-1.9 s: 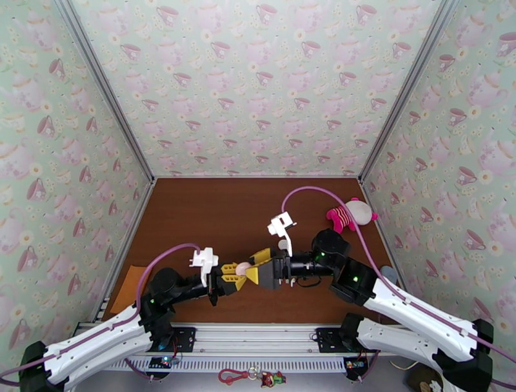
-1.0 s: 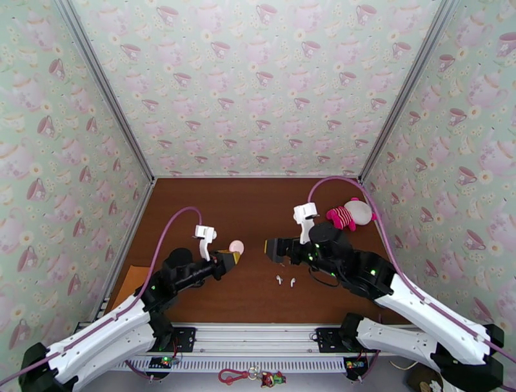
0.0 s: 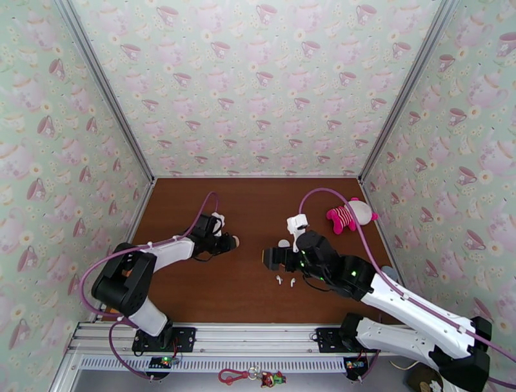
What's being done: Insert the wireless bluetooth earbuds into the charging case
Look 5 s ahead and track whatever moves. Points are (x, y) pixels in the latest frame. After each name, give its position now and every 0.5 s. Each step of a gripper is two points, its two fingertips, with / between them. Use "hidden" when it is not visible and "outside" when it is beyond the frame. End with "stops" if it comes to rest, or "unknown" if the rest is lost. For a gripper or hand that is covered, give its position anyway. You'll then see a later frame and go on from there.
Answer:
left gripper: (236, 244)/(232, 237) (236, 238)/(233, 230) (235, 234)/(227, 231) (234, 230)/(216, 237) (232, 226)/(206, 242) (230, 232)/(204, 248) (226, 241)/(201, 256) (224, 245)/(199, 261) (224, 246)/(200, 262) stops
right gripper: (262, 259)/(268, 252) (270, 263)/(276, 257) (277, 265)/(283, 259) (283, 266)/(290, 261) (290, 267)/(297, 262) (284, 256)/(298, 254) (275, 247)/(295, 247) (272, 246)/(292, 245) (272, 249)/(288, 246) stops

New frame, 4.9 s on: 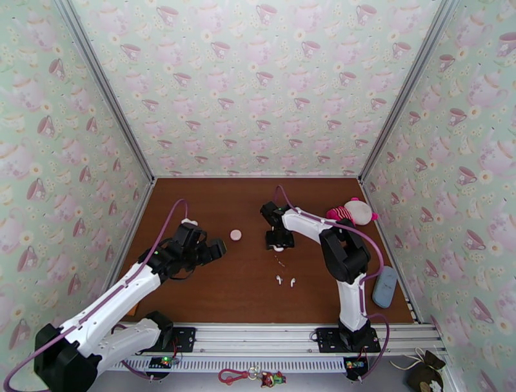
white round charging case: (278, 246) (277, 246) (277, 246) (274, 242) (261, 244) (248, 245) (244, 247) (242, 248) (242, 248) (242, 248) (237, 253)
left gripper: (226, 246)/(202, 264) (228, 248)/(204, 265) (233, 249)/(207, 267) (241, 257)/(217, 265) (251, 263)/(228, 263) (256, 262)/(236, 260) (253, 255)/(235, 254) (249, 254)/(235, 252) (249, 253)/(236, 252) (248, 253)/(237, 251) (244, 258)/(233, 254)
right gripper: (270, 248)/(285, 246) (271, 247)/(284, 246) (271, 247)/(284, 246) (268, 242)/(281, 243) (254, 243)/(268, 247) (241, 243)/(256, 250) (238, 244)/(253, 252) (235, 244)/(252, 253) (234, 241)/(254, 252) (233, 237)/(256, 251) (247, 240)/(257, 241)

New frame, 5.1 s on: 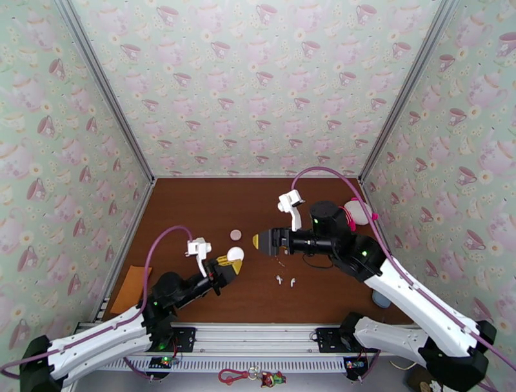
white round charging case: (235, 255) (236, 272) (239, 277) (238, 277) (238, 277) (239, 279) (241, 284) (241, 290) stops
left gripper: (242, 261)/(231, 256) (241, 279)/(231, 270) (244, 284)/(233, 273) (244, 284)/(233, 273) (244, 284)/(233, 273) (242, 290)/(234, 273) (240, 297)/(235, 277) (241, 299)/(237, 283) stops
right gripper: (253, 242)/(257, 237) (250, 273)/(256, 259) (243, 276)/(248, 261) (241, 277)/(246, 263) (240, 278)/(244, 266) (241, 280)/(245, 270) (242, 285)/(246, 274) (242, 291)/(246, 280) stops

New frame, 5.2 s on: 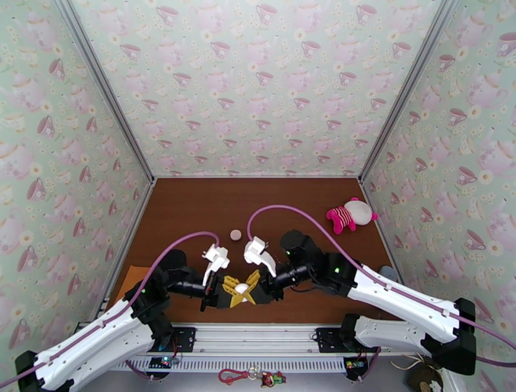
white round charging case: (242, 292) (238, 292) (241, 290) (240, 288) (240, 285) (238, 281) (236, 278) (235, 279) (233, 281) stops
left gripper: (244, 297)/(239, 284) (240, 296)/(237, 283) (242, 295)/(239, 281) (242, 294)/(238, 280) (241, 293)/(237, 278) (239, 290)/(234, 275) (236, 288)/(231, 273) (236, 289)/(230, 274) (234, 290)/(228, 276) stops
right gripper: (242, 294)/(246, 281) (245, 291)/(249, 274) (243, 293)/(248, 274) (243, 286)/(250, 267) (246, 275)/(256, 256) (253, 264)/(268, 244) (256, 257)/(276, 238) (256, 258)/(275, 245) (264, 267)/(279, 259) (272, 277)/(282, 274) (272, 279)/(282, 276)

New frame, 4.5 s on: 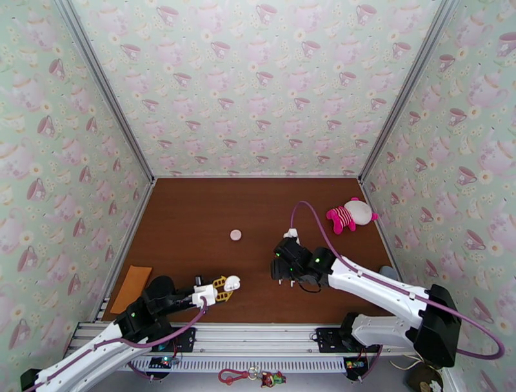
right gripper: (272, 277)/(282, 274) (272, 279)/(282, 276) (271, 280)/(283, 279) (272, 282)/(283, 281) (272, 283)/(283, 281) (272, 282)/(282, 281) stops

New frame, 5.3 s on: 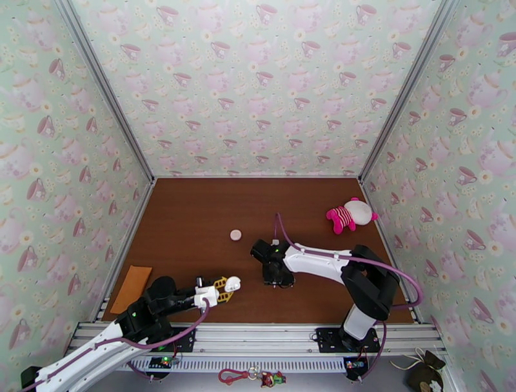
white round charging case: (232, 284) (232, 284) (232, 284) (232, 284) (232, 285) (232, 285) (233, 285) (235, 285) (238, 283) (244, 272) (246, 268)
left gripper: (233, 293)/(227, 279) (233, 293)/(227, 279) (233, 293)/(227, 279) (233, 293)/(227, 280) (233, 294)/(227, 280) (233, 294)/(227, 280) (234, 294)/(228, 280) (236, 295)/(231, 280) (238, 293)/(234, 279) (245, 280)/(240, 269) (248, 276)/(242, 265)
right gripper: (268, 285)/(280, 285) (267, 285)/(281, 285) (268, 285)/(281, 285) (269, 284)/(280, 284) (270, 284)/(279, 284) (271, 283)/(278, 283) (271, 280)/(277, 280) (270, 277)/(277, 277) (270, 275)/(276, 275) (268, 276)/(274, 276) (262, 278)/(268, 277)

